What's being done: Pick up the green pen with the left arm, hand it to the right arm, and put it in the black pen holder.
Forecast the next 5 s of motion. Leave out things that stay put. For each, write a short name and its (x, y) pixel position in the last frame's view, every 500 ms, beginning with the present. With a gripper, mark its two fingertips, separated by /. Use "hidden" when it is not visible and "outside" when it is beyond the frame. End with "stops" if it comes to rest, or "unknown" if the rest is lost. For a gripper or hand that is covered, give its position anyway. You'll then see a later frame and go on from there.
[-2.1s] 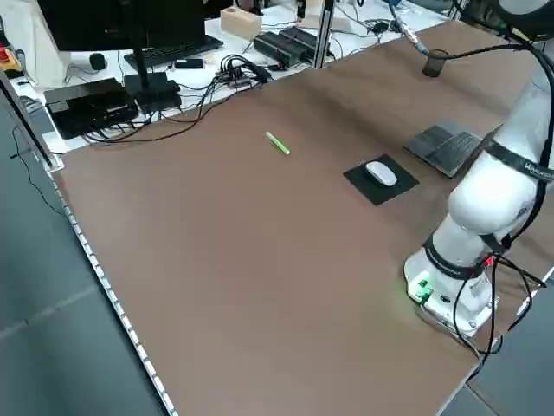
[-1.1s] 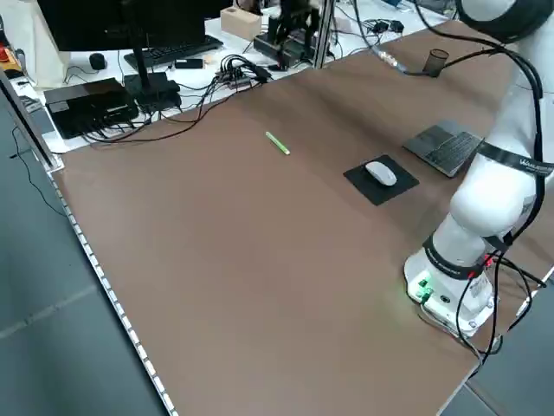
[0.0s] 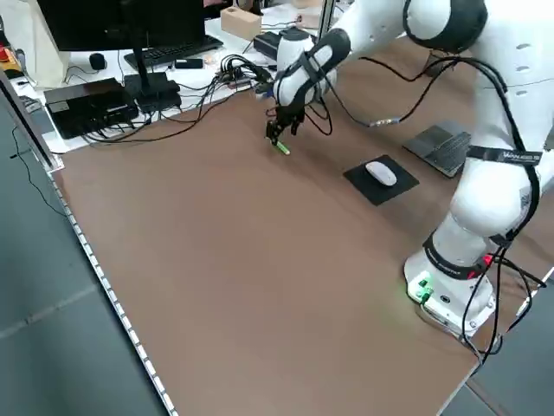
green pen: (278, 143) (278, 142) (278, 140) (279, 139) (295, 90) (312, 42) (348, 33) (374, 28) (383, 25) (393, 22) (398, 20)
left gripper: (274, 144)/(293, 134) (277, 144)/(291, 137) (280, 143)/(289, 139) (283, 143)/(287, 141) (296, 96)/(301, 94) (310, 49)/(315, 47) (347, 42)/(351, 40) (373, 37)/(377, 35) (383, 34)/(387, 33) (392, 31)/(397, 30) (396, 29)/(401, 28)

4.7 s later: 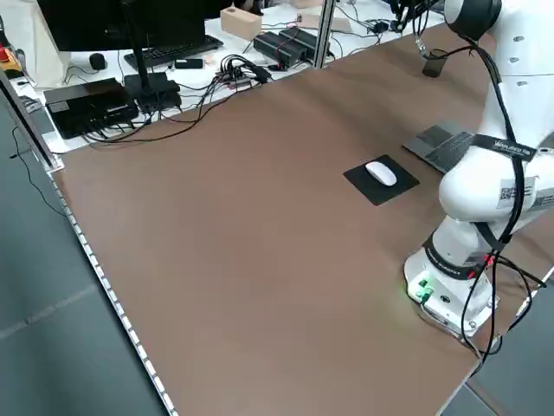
green pen: (397, 21) (398, 20) (398, 18) (398, 17) (403, 21) (412, 22) (424, 20) (432, 23) (434, 34) (435, 39) (436, 44)
left gripper: (396, 30)/(401, 29) (395, 29)/(401, 27) (394, 27)/(402, 26) (393, 26)/(403, 24) (376, 20)/(397, 14) outside outside outside (312, 23)/(339, 16) stops
right gripper: (401, 15)/(409, 20) (400, 14)/(407, 18) (400, 13)/(405, 17) (399, 12)/(403, 16) (400, 10)/(404, 13) (407, 7)/(411, 10) (418, 6)/(423, 8) (426, 8)/(430, 11) (428, 17)/(432, 20) (430, 23)/(433, 25) (431, 29)/(434, 31)

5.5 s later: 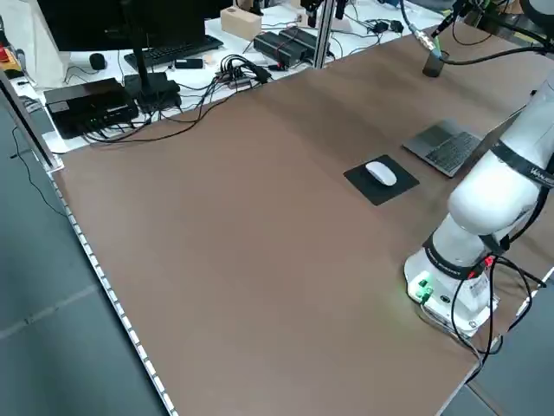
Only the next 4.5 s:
green pen: (437, 49) (436, 55) (435, 62) stops

